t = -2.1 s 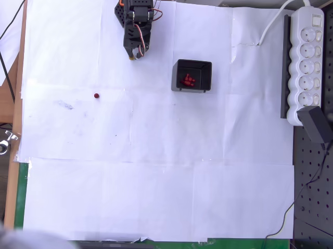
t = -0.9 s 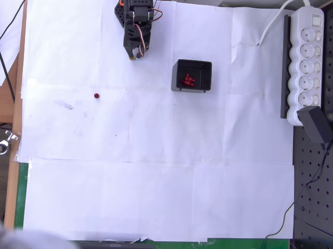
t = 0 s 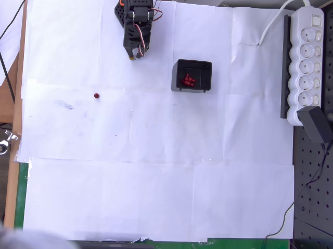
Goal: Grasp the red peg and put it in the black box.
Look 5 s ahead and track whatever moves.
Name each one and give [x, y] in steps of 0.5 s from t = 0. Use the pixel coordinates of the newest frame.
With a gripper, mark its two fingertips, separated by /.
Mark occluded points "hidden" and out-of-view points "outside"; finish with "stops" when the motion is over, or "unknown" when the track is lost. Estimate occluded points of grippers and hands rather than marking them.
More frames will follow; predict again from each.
black robot gripper: [132, 59]/[137, 58] [130, 62]/[136, 61] [123, 77]/[127, 77] [94, 86]/[98, 87] [90, 80]/[106, 88] [94, 83]/[119, 92] [94, 87]/[121, 96] [91, 88]/[118, 98] [89, 90]/[115, 100] stops

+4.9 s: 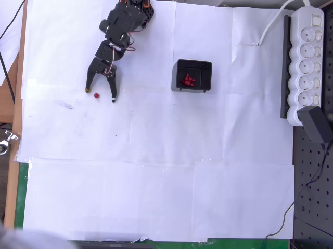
black robot gripper: [87, 91]/[113, 101] [87, 92]/[112, 103] [87, 93]/[113, 104] [87, 93]/[113, 104] [87, 93]/[112, 104] [87, 93]/[112, 104] [88, 94]/[109, 104] [90, 95]/[106, 103] [92, 95]/[106, 103] [92, 95]/[105, 103] [92, 95]/[99, 99]

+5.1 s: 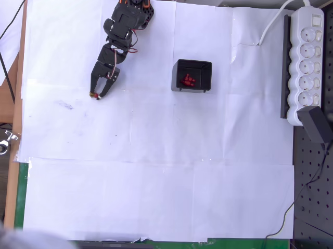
red peg: [96, 95] [95, 95] [109, 109] hidden [186, 78] [183, 79] stops
black robot gripper: [92, 95]/[98, 99] [91, 95]/[97, 99] [130, 97]/[137, 98] [174, 78]/[181, 77] [185, 76]/[208, 77] [179, 81]/[203, 81] [160, 80]/[169, 79] [141, 75]/[145, 75] [131, 72]/[136, 71] [127, 57]/[133, 57] [127, 57]/[133, 57]

